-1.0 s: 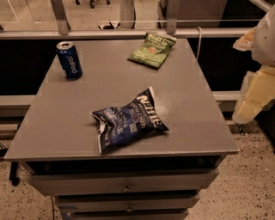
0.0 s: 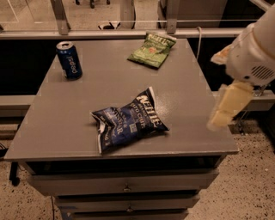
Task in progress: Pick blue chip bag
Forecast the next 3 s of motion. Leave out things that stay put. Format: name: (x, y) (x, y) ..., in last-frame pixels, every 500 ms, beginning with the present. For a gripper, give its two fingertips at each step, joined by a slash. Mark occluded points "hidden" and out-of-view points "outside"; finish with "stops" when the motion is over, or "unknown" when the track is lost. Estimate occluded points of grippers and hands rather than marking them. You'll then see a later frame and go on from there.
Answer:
blue chip bag: (128, 121) (128, 121) (128, 121) (128, 120) (128, 118) (136, 107) (144, 95)
robot gripper: (212, 128)/(213, 113) (174, 130)/(177, 115) (150, 125)/(154, 111) (143, 124)/(147, 111) (140, 120)/(143, 113) (148, 107)/(151, 101) (156, 93)/(159, 89)

